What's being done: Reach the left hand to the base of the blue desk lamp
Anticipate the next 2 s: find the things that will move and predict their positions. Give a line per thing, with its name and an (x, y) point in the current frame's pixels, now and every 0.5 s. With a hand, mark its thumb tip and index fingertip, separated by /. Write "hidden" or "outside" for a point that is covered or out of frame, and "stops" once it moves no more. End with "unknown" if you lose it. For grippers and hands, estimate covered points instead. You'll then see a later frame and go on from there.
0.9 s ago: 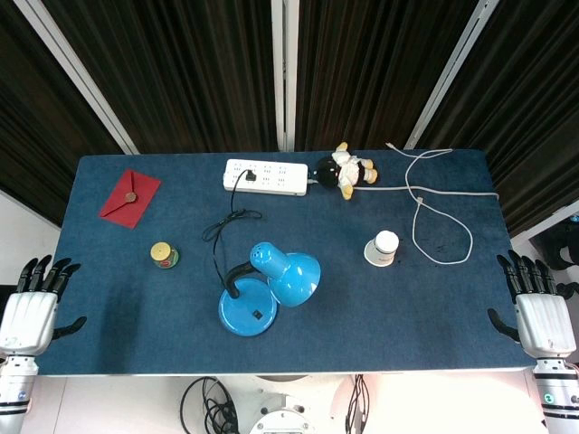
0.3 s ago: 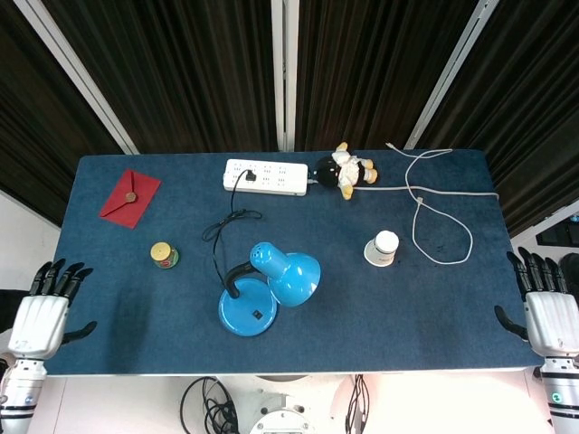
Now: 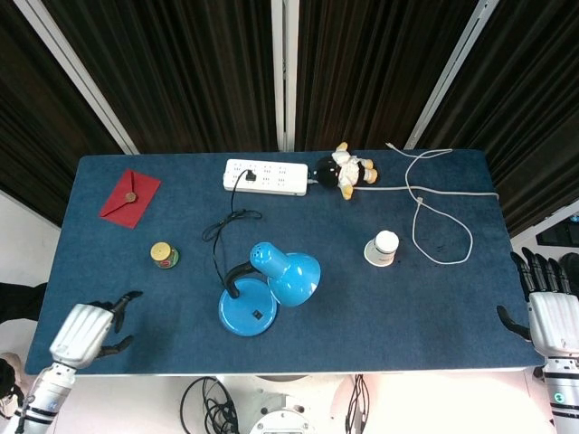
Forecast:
left hand: (132, 337)/(142, 293) (200, 345)/(224, 312) (224, 342)/(249, 310) (228, 344)/(256, 313) (229, 347)/(259, 315)

